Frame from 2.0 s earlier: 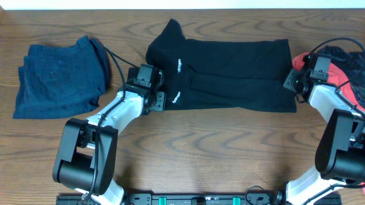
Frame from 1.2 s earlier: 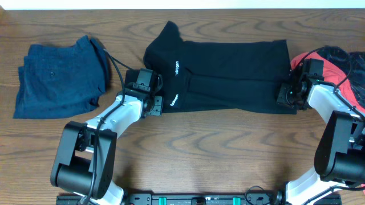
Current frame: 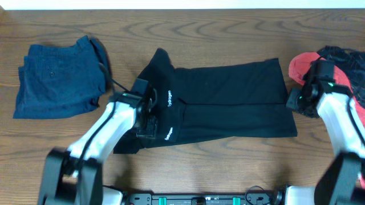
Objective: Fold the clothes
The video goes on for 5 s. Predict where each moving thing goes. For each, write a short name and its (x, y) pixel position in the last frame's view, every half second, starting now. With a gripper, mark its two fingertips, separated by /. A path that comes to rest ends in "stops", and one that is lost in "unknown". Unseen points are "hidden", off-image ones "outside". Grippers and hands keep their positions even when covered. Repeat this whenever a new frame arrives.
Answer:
robot's left gripper: (132, 128)/(152, 130) (122, 73)/(149, 72) (129, 75)/(150, 72) (142, 74)/(144, 73) (134, 70)/(148, 69) (136, 66)/(149, 64) (145, 70)/(148, 69) (145, 66)/(146, 66) (147, 66)/(147, 65) (147, 68)/(147, 68) (147, 69)/(147, 69)
robot's right gripper: (291, 102)/(303, 106) (293, 91)/(309, 97) (292, 93)/(308, 99) (292, 93)/(308, 99) (290, 92)/(307, 98) (288, 92)/(305, 98) (288, 92)/(305, 98) (288, 92)/(303, 97) (283, 68)/(300, 72) (263, 58)/(278, 60) (268, 58)/(272, 59)

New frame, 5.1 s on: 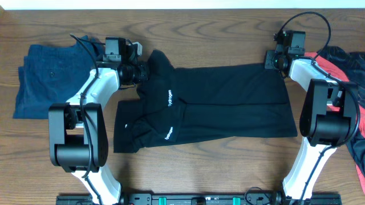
black shirt with white lettering: (204, 104) (204, 104) (203, 108) (201, 115) (201, 118) (201, 120) stops
robot's left gripper: (147, 69)/(147, 69) (147, 66)/(148, 66) (147, 72)/(147, 72) (142, 104)/(143, 104) (141, 96)/(141, 96) (138, 91)/(139, 91) (138, 121)/(138, 121) (134, 140)/(141, 138) (136, 107)/(148, 106) (166, 101)/(177, 101) (178, 106)/(188, 106)
robot's right gripper: (270, 59)/(273, 59) (273, 62)/(274, 62) (282, 72)/(284, 72) (289, 100)/(292, 100) (292, 102)/(295, 102) (292, 102)/(295, 102) (292, 107)/(296, 108) (293, 112)/(299, 113) (288, 112)/(295, 112) (282, 118)/(291, 119) (280, 121)/(290, 122)

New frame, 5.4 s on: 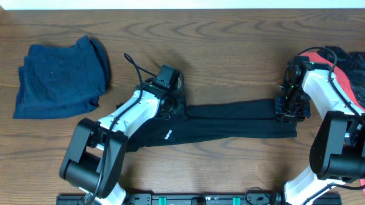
black shirt with white lettering: (202, 122) (202, 122) (202, 122) (202, 122) (199, 122) (193, 121) (192, 120) (195, 119) (199, 119) (202, 119) (202, 119)
robot's left gripper: (180, 109)/(181, 109) (187, 118)/(187, 118) (196, 124)/(202, 125) (173, 112)/(186, 113) (150, 121)/(162, 120) (137, 117)/(149, 115) (135, 117)/(149, 113) (130, 112)/(144, 107) (126, 110)/(142, 104) (144, 90)/(162, 90) (160, 95)/(172, 95)
robot's right gripper: (279, 121)/(289, 122) (279, 121)/(289, 122) (279, 121)/(290, 122) (279, 121)/(290, 123) (279, 120)/(290, 122) (274, 120)/(286, 122) (274, 120)/(281, 121) (280, 117)/(286, 119) (290, 119)/(298, 121) stops

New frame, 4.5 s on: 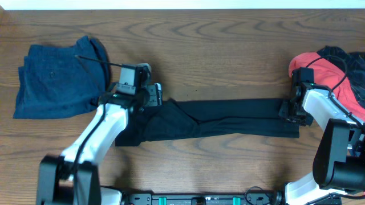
black shirt with white lettering: (202, 119) (202, 119) (202, 119) (202, 119) (202, 119) (203, 119) (203, 118) (204, 117) (204, 117) (204, 117) (212, 116)
robot's left gripper: (144, 90)/(162, 90) (160, 95)/(172, 95) (170, 101)/(171, 101) (151, 97)/(152, 97) (143, 99)/(157, 97) (173, 101)/(177, 102) (185, 117)/(189, 117) (175, 107)/(190, 107) (161, 104)/(179, 104) stops
robot's right gripper: (290, 119)/(299, 122) (290, 119)/(299, 122) (290, 119)/(299, 122) (290, 119)/(300, 122) (290, 119)/(300, 122) (290, 119)/(300, 122) (290, 119)/(301, 123) (289, 119)/(301, 122) (282, 118)/(294, 122) (285, 119)/(285, 119) (302, 113)/(302, 113)

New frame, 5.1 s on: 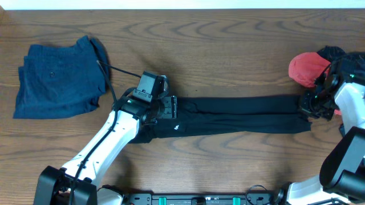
black shirt with white lettering: (214, 116) (203, 117) (198, 117) stops
robot's left gripper: (160, 105)/(178, 105) (160, 105)/(178, 105) (160, 105)/(178, 105) (159, 106)/(178, 106) (159, 106)/(178, 106) (159, 106)/(178, 106) (159, 106)/(178, 106) (159, 106)/(178, 106) (142, 106)/(164, 103) (131, 114)/(154, 110) (139, 117)/(154, 114)
robot's right gripper: (304, 112)/(304, 112) (268, 109)/(268, 109) (240, 107)/(240, 107) (223, 111)/(233, 109) (221, 111)/(233, 110) (233, 115)/(244, 114) (209, 123)/(221, 122) (212, 107)/(226, 106) (232, 106)/(246, 105) (234, 107)/(249, 106) (234, 107)/(249, 106)

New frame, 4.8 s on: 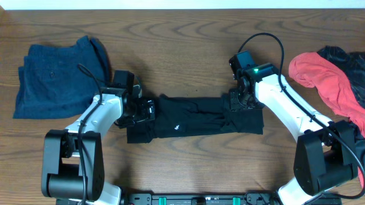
black shirt with white lettering: (195, 117) (198, 117) (189, 113) (163, 101) (175, 104) (186, 106) (187, 107) (186, 106) (185, 106) (189, 106) (193, 107)
robot's left gripper: (133, 118)/(154, 114) (147, 117)/(153, 115) (143, 109)/(143, 109) (119, 81)/(120, 80) (177, 88)/(178, 88) (193, 101)/(194, 102) (192, 101)/(206, 109) (142, 66)/(161, 68) (146, 81)/(163, 81) (151, 83)/(167, 83) (156, 83)/(173, 84)
robot's right gripper: (234, 107)/(249, 106) (234, 107)/(249, 106) (243, 103)/(258, 105) (257, 104)/(273, 106) (257, 104)/(273, 106) (257, 105)/(273, 107) (257, 104)/(273, 107) (219, 93)/(231, 91) (195, 97)/(208, 91) (211, 95)/(211, 95) (235, 94)/(244, 93)

